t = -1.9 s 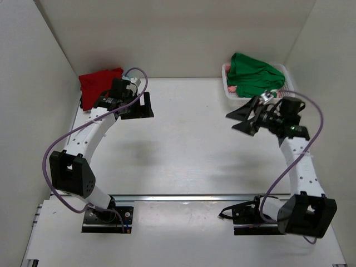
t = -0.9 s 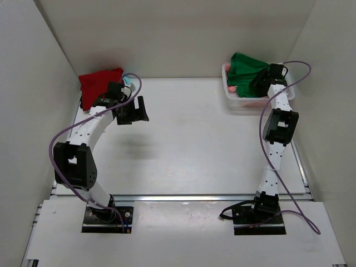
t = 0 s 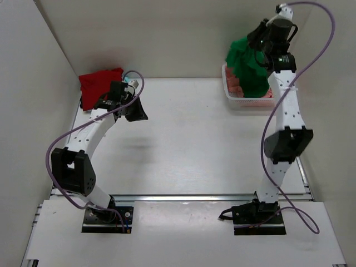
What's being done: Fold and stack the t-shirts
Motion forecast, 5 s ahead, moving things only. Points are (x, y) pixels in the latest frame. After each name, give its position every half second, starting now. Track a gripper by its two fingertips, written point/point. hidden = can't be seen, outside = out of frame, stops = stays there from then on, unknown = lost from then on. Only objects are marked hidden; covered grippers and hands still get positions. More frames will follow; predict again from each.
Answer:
green t-shirt: (251, 66) (200, 115) (197, 138) (197, 142) (195, 138) (168, 120) (150, 125) (145, 128) (149, 133) (201, 119) (187, 110)
robot's left gripper: (147, 118)/(147, 118) (138, 115)/(148, 113) (144, 139)/(151, 136) (167, 158)/(178, 155) (176, 143)/(176, 143) (142, 105)/(142, 105) (144, 114)/(144, 114) (137, 118)/(137, 118) (133, 116)/(134, 112) (133, 111)/(135, 107) (149, 120)/(154, 115)
robot's right gripper: (248, 35)/(249, 35) (230, 55)/(232, 56) (219, 118)/(229, 120) (207, 167)/(218, 169) (199, 171)/(201, 171) (239, 139)/(240, 140) (205, 143)/(209, 145) (161, 135)/(168, 139) (160, 136)/(161, 136) (194, 98)/(196, 97) (197, 76)/(199, 76)

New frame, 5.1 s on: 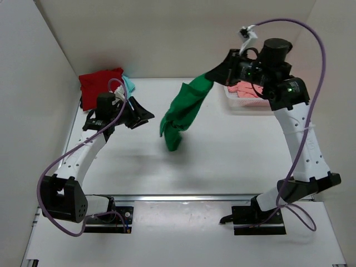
green t-shirt: (184, 109) (191, 131) (191, 137) (190, 137) (190, 137) (190, 137) (192, 132) (184, 119) (166, 90) (174, 102) (175, 142)
robot's left gripper: (148, 120)/(153, 115) (150, 136)/(159, 132) (165, 146)/(176, 145) (165, 152)/(174, 150) (170, 153)/(178, 151) (177, 138)/(177, 138) (163, 105)/(163, 105) (152, 104)/(152, 104) (94, 35)/(94, 35) (89, 32)/(89, 32) (118, 99)/(118, 99)
robot's right gripper: (204, 75)/(205, 75) (218, 117)/(222, 118) (216, 140)/(222, 141) (217, 140)/(223, 142) (221, 140)/(227, 142) (216, 140)/(223, 142) (184, 163)/(193, 169) (165, 146)/(166, 147) (235, 80)/(236, 81) (252, 81)/(254, 82) (219, 121)/(220, 122)

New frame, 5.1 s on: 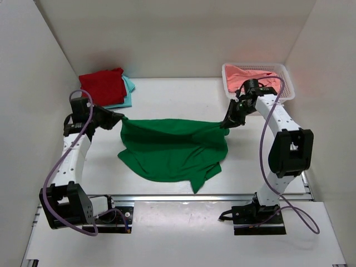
green t-shirt: (175, 149) (175, 152) (175, 152) (177, 147) (199, 80) (195, 96) (184, 88) (175, 52) (168, 109) (182, 160) (163, 88)
robot's left gripper: (122, 114)/(122, 114) (125, 119)/(125, 119) (126, 120)/(126, 120) (127, 121)/(127, 121) (97, 44)/(97, 44) (98, 33)/(98, 33) (115, 49)/(115, 49) (86, 19)/(86, 19) (119, 135)/(119, 135) (122, 142)/(122, 142) (106, 48)/(106, 48)
robot's right gripper: (220, 127)/(222, 128) (223, 142)/(231, 144) (219, 139)/(227, 139) (214, 134)/(216, 134) (282, 34)/(284, 33) (271, 32)/(272, 32) (212, 67)/(214, 68) (239, 10)/(241, 9) (227, 138)/(229, 138) (230, 135)/(232, 135) (218, 51)/(220, 51)

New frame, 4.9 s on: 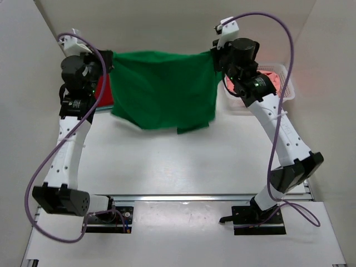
green t-shirt: (164, 89) (165, 95) (180, 136) (179, 140) (179, 140) (179, 140) (179, 140) (178, 140) (177, 144) (177, 142) (180, 139)
robot's left gripper: (110, 51)/(110, 51) (112, 112)/(112, 112) (122, 159)/(122, 159) (126, 169)/(130, 164) (132, 186)/(144, 179) (136, 184)/(148, 181) (138, 185)/(145, 184) (138, 184)/(138, 184) (130, 183)/(130, 183) (128, 178)/(128, 178) (124, 166)/(124, 166)
robot's right gripper: (214, 53)/(216, 52) (224, 106)/(226, 105) (234, 154)/(236, 154) (227, 154)/(229, 154) (226, 151)/(228, 151) (226, 150)/(228, 150) (226, 150)/(227, 150) (227, 152)/(229, 151) (237, 169)/(238, 169) (239, 159)/(240, 159) (234, 153)/(235, 153)

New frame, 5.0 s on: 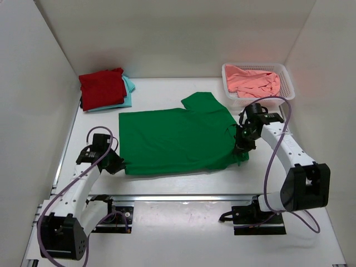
robot's left gripper: (124, 166)/(124, 166) (122, 155)/(122, 155) (123, 176)/(123, 176) (124, 176)/(124, 176) (122, 159)/(122, 159) (116, 145)/(122, 136) (121, 152)/(127, 144) (128, 149)/(130, 147) (130, 147)/(130, 146) (127, 151)/(133, 142) (135, 152)/(138, 148)
robot's right gripper: (234, 153)/(235, 153) (231, 143)/(233, 143) (230, 154)/(232, 154) (231, 153)/(233, 153) (233, 141)/(234, 142) (231, 129)/(235, 131) (227, 136)/(230, 137) (209, 149)/(213, 149) (210, 156)/(214, 155) (210, 159)/(214, 158) (213, 156)/(214, 155)

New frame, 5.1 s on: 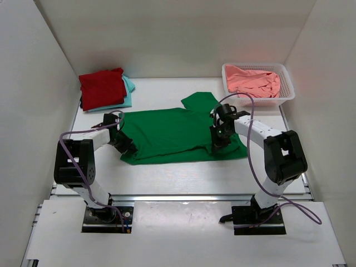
green t-shirt: (182, 133) (182, 133) (181, 133) (181, 132) (183, 135) (185, 141) (184, 152) stops
robot's left gripper: (137, 151)/(137, 151) (134, 149)/(134, 149) (128, 147)/(128, 147) (120, 147)/(123, 141) (131, 145)/(135, 141) (136, 165)/(139, 162) (125, 168)/(132, 161) (121, 171)/(125, 167) (121, 175)/(124, 173) (121, 176)/(121, 176) (116, 186)/(123, 180)
robot's right gripper: (212, 151)/(214, 151) (213, 142)/(214, 142) (208, 132)/(209, 132) (216, 123)/(218, 123) (220, 136)/(223, 136) (219, 167)/(223, 168) (218, 181)/(222, 181) (219, 181)/(223, 181) stops

